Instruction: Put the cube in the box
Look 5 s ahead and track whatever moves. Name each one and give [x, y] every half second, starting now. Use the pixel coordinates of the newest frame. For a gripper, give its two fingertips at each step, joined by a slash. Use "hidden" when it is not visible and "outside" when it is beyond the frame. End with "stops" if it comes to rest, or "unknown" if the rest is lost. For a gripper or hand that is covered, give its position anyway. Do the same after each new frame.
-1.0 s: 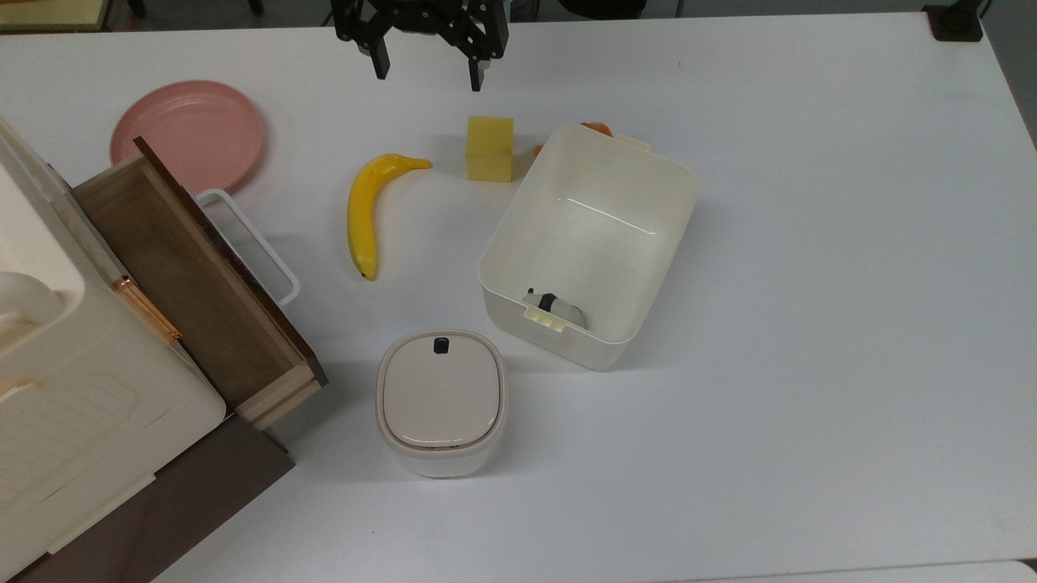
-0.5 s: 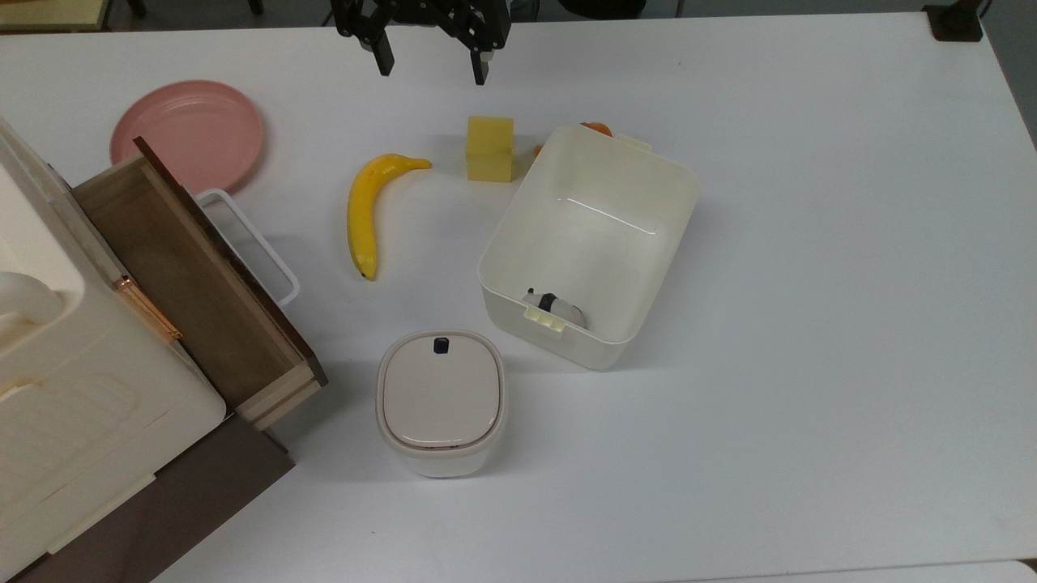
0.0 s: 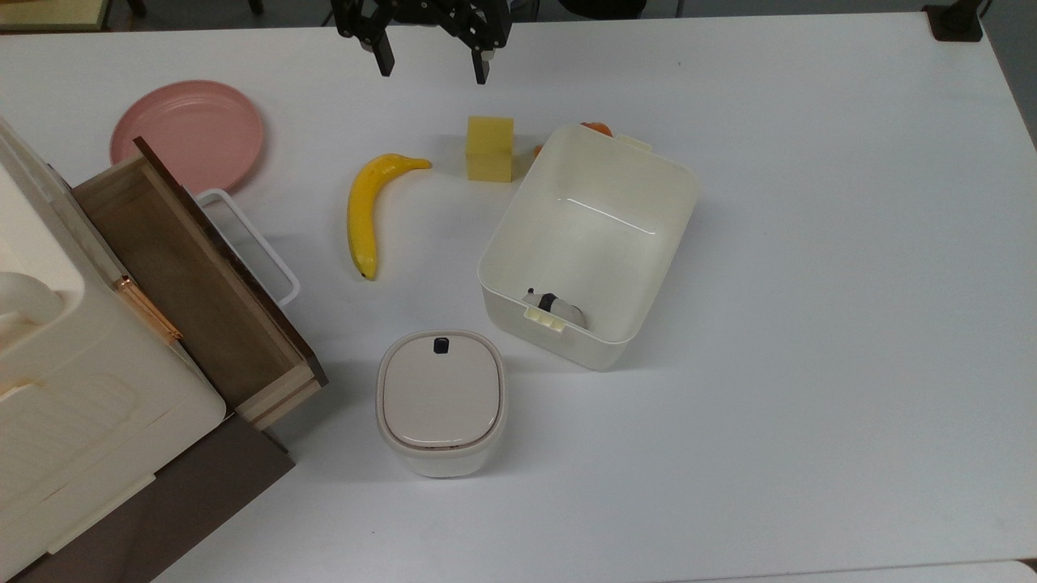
gripper: [392, 70]/[478, 75] [402, 86]/[487, 70] [439, 94]/[494, 39] [495, 114]/[521, 53] [497, 124]/[517, 67] [487, 127]/[503, 70] [488, 139]/[500, 82] [486, 159]/[496, 103] [485, 165]/[494, 109] [490, 165]/[496, 117] [491, 159]/[495, 128]

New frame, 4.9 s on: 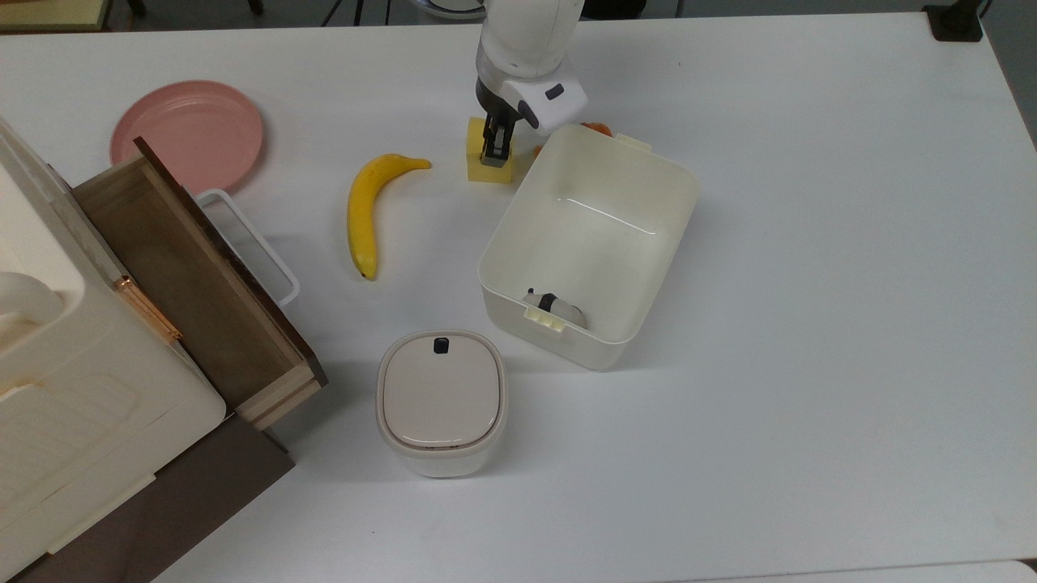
yellow cube: [491, 151] [492, 154] [490, 125] [511, 126] [558, 179] [590, 244] [579, 278] stops
gripper: [491, 159]/[495, 128] [493, 160]/[497, 129] [486, 127]/[492, 96] [504, 116]/[516, 87] [570, 152]/[588, 126] [585, 177]/[621, 131] [578, 171]/[627, 130] [510, 93]/[589, 75] [447, 52]/[534, 56] [390, 52]/[477, 62] [370, 53]/[455, 63]

